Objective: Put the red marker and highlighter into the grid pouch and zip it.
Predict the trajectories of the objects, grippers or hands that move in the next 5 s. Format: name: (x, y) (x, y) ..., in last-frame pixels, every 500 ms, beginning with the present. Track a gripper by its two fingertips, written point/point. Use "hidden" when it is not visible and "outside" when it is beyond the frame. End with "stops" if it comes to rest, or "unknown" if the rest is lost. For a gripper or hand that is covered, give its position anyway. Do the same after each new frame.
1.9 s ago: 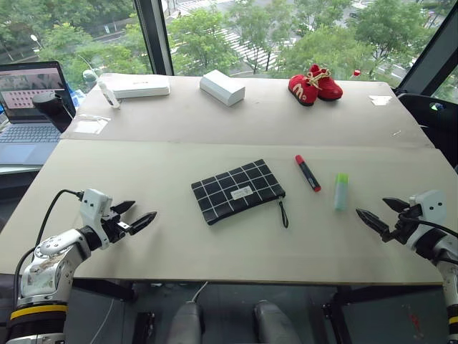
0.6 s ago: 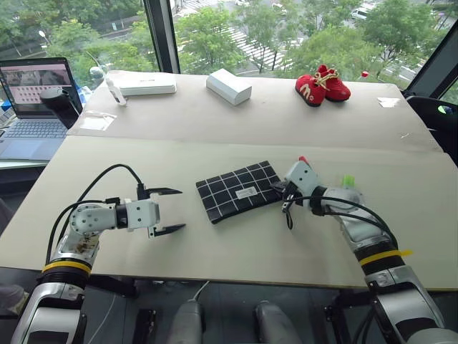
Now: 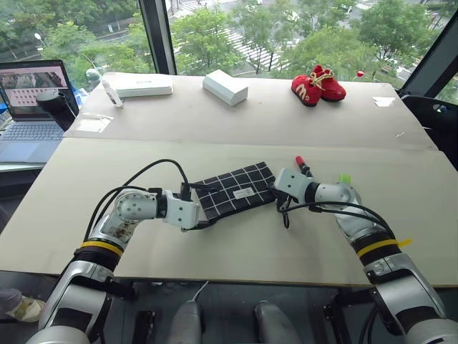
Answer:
black grid pouch: (239, 192) (240, 192) (240, 191) (240, 188) (237, 183) (234, 176) (233, 175) (234, 175) (234, 176) (237, 175) (238, 173)
left gripper: (219, 190)/(217, 222) (226, 186)/(225, 218) (229, 195)/(227, 215) (232, 199)/(233, 206) (231, 195)/(232, 198) (226, 186)/(227, 189) (225, 184)/(225, 187) (226, 185)/(227, 188) (227, 185)/(227, 188) (229, 184)/(230, 187) (230, 184)/(231, 187)
right gripper: (267, 188)/(271, 185) (268, 188)/(272, 186) (268, 188)/(273, 186) (269, 188)/(273, 186) (269, 179)/(281, 166) (273, 186)/(288, 173) (267, 186)/(279, 176) (262, 184)/(266, 181) (235, 195)/(238, 192) (223, 199)/(225, 196) (270, 228)/(276, 212)

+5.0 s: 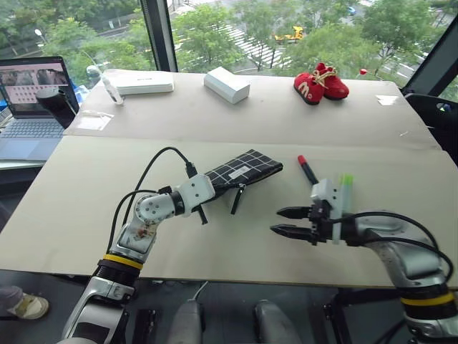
green highlighter: (342, 191) (342, 191) (342, 191) (349, 187) (314, 183) (288, 180) (288, 179) (288, 177) hidden hidden hidden
right gripper: (270, 228)/(276, 212) (313, 203)/(326, 192) (331, 195)/(347, 187) (343, 192)/(354, 188) (314, 190)/(321, 182) (290, 188)/(296, 176) (291, 187)/(297, 175) (290, 185)/(296, 173) (270, 187)/(275, 176) (246, 189)/(249, 181) (242, 191)/(247, 174)

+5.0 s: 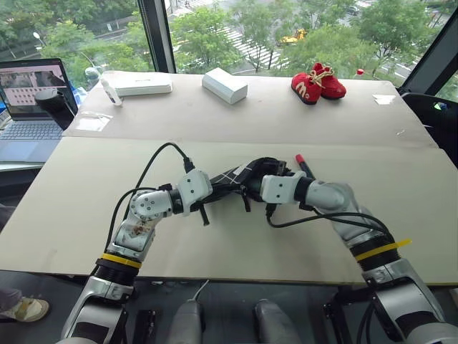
red and black marker: (308, 173) (308, 173) (308, 173) (309, 170) (307, 158) (299, 174) (288, 183) hidden hidden hidden hidden
right gripper: (242, 191)/(247, 174) (282, 183)/(297, 169) (300, 178)/(316, 170) (307, 176)/(315, 171) (311, 166)/(316, 158) (306, 181)/(310, 173) (295, 188)/(298, 181) (247, 190)/(248, 184) (255, 191)/(260, 175) (289, 189)/(300, 166) (242, 208)/(252, 193)

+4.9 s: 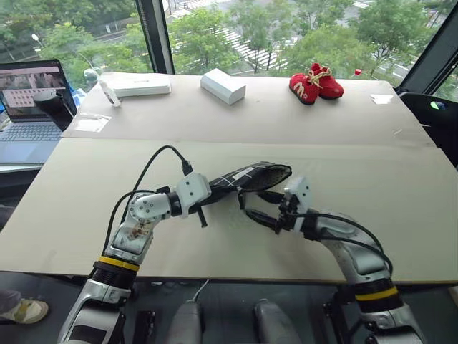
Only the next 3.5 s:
black grid pouch: (246, 181) (245, 179) (246, 178) (248, 178) (249, 178) (261, 191) (265, 199) (260, 201)
left gripper: (231, 188)/(232, 191) (231, 187)/(231, 190) (231, 187)/(232, 190) (233, 188)/(233, 191) (233, 188)/(234, 191) (239, 193)/(239, 197) (247, 196)/(247, 213) (209, 182)/(220, 199)
right gripper: (243, 209)/(255, 193) (237, 203)/(241, 196) (249, 194)/(251, 192) (281, 184)/(283, 182) (290, 187)/(299, 179) (324, 215)/(334, 203) (337, 225)/(348, 213) (343, 209)/(356, 199)

